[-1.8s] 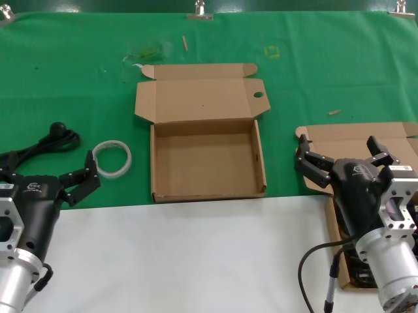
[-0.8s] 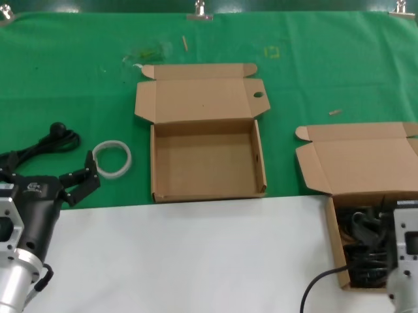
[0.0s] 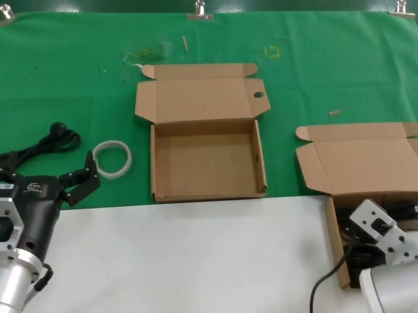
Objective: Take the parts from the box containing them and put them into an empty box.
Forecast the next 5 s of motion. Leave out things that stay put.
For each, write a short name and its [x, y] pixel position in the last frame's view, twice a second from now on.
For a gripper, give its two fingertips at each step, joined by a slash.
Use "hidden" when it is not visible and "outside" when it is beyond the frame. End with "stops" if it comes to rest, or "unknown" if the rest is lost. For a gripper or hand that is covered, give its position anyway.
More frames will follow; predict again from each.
robot's right gripper: [379, 248]/outside [376, 246]/[414, 197] [390, 246]/outside [389, 236]/[409, 209] [378, 228]/[387, 215] [385, 226]/[389, 221] [399, 202]/[403, 198] [379, 199]/[382, 196] [389, 239]/[392, 237] [395, 235]/[413, 218] [394, 230]/outside

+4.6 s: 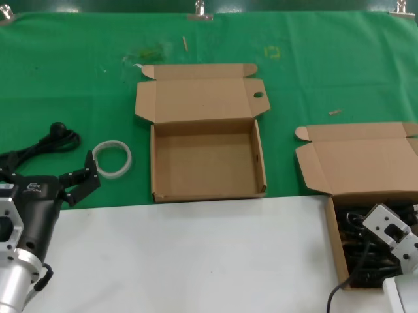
bundled black power cord: [387, 225] [387, 222] [381, 217] [383, 217] [391, 211] [388, 199] [385, 188] [365, 172] [318, 147] [261, 130] [223, 129]
robot's right gripper: [396, 234]/[417, 213] [393, 227]/outside [387, 219]/[405, 198] [391, 222]/[402, 210] [403, 225]/[409, 219] [412, 215]/[417, 211] [403, 199]/[406, 196] [379, 188]/[382, 185] [326, 155]/[329, 152] [269, 135]/[271, 131] [222, 133]/[224, 130]

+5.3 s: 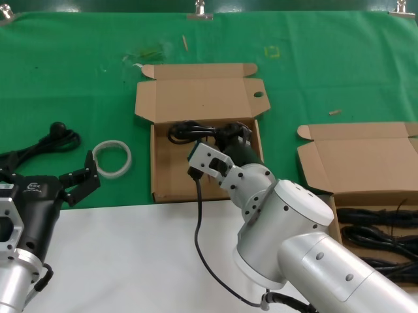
bundled black power cord: [210, 133] [210, 141] [211, 149] [211, 156] stops
robot's right gripper: [217, 139]/[219, 135] [220, 144]/[223, 140] [218, 148]/[226, 137] [214, 151]/[236, 126] [217, 144]/[261, 117] [231, 135]/[291, 116] [255, 130]/[319, 122] [283, 132]/[348, 134] [296, 136]/[361, 141] stops

